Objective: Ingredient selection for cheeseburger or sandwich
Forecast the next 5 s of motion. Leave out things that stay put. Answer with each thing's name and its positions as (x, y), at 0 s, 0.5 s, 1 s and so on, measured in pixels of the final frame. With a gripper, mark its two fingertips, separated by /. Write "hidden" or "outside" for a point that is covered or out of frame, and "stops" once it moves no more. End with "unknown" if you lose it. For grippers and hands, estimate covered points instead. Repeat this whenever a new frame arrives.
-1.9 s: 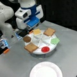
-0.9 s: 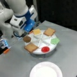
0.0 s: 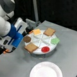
gripper: (19, 44)/(25, 34) (19, 47)/(24, 37) (21, 49)/(25, 40) (23, 52)/(28, 43) (24, 51)/(27, 42) (23, 53)/(26, 44) (26, 53)/(28, 44) (29, 52)/(30, 43) (29, 51)/(30, 43) (28, 52)/(29, 44) (29, 52)/(29, 44)

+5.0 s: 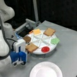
bread slice: (31, 48) (31, 48) (31, 48) (31, 47) (30, 48) (29, 50) (28, 52) (29, 54) (32, 57) (36, 62) (39, 67)
gripper: (29, 52)/(29, 44) (29, 52)/(29, 44) (29, 51)/(29, 45) (29, 49)/(29, 47) (29, 49)/(29, 48) (27, 50)/(27, 49) (25, 53)/(25, 52) (25, 55)/(25, 54) (29, 58)/(29, 57) (31, 64)/(32, 62) (36, 68)/(37, 66)

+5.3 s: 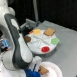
bread slice: (42, 70) (43, 75) (43, 76) (44, 76) (44, 75) (45, 74) (45, 75) (45, 75) stops
gripper: (39, 71)/(40, 69) (41, 76)/(42, 75) outside/(42, 76) outside/(42, 76) (42, 76)/(43, 75) (43, 75)/(43, 74) (42, 75)/(43, 74) outside/(44, 71) outside/(44, 69) outside/(44, 68) (41, 75)/(48, 63)

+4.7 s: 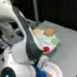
gripper: outside/(45, 66) (42, 72)/(49, 61) (38, 61)/(46, 51) (38, 46)/(46, 38) (35, 40)/(43, 33) (37, 38)/(44, 32) (36, 39)/(43, 34) (34, 41)/(41, 35) (35, 41)/(41, 36) (35, 41)/(42, 36) (36, 41)/(43, 36)

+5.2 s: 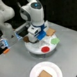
brown burger patty: (27, 39) (27, 39) (27, 39) (27, 39) (27, 39) (27, 40) (27, 41) (26, 42) (27, 43) (27, 44) (28, 46)
yellow cheese slice: hidden hidden hidden hidden hidden hidden hidden (33, 33) (32, 34) (31, 35) (29, 36)
bread slice: (50, 32) (50, 32) (50, 32) (50, 32) (50, 32) (49, 32) (48, 31) (46, 31) (45, 30) (43, 30) (42, 30)
green lettuce leaf: (55, 41) (55, 41) (55, 41) (55, 41) (55, 41) (55, 41) (55, 39) (55, 38) (54, 37) (54, 36) (53, 35)
red tomato slice: (45, 49) (45, 49) (45, 49) (45, 49) (45, 49) (46, 49) (47, 49) (49, 48) (50, 47) (52, 46) (53, 44)
gripper: (37, 42)/(43, 36) (37, 42)/(43, 37) (37, 42)/(44, 37) (38, 42)/(44, 37) (37, 43)/(43, 37) (38, 43)/(43, 37) (38, 44)/(42, 37) (39, 44)/(42, 37) (39, 44)/(41, 37) (40, 44)/(41, 37) (41, 44)/(40, 37)

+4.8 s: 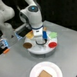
brown burger patty: (28, 45) (29, 47) (30, 48) (31, 49) stops
yellow cheese slice: (30, 35) (29, 37) (28, 38) (28, 39) (27, 39) (27, 39) (27, 39) (27, 39) (27, 39) (27, 39) hidden
bread slice: (42, 30) hidden hidden (36, 31) (36, 31) (36, 31) (36, 31) (36, 31) hidden hidden hidden
green lettuce leaf: (53, 35) (52, 34) (51, 33) (50, 32) stops
red tomato slice: (53, 45) (54, 43) (54, 42) (55, 41) stops
gripper: (41, 44)/(40, 37) (41, 44)/(39, 37) (42, 43)/(39, 37) (42, 43)/(38, 38) (43, 43)/(38, 38) (42, 43)/(38, 37) (42, 42)/(38, 37) (40, 40)/(38, 33) (39, 39)/(42, 32) (37, 40)/(42, 34) (33, 44)/(40, 36)

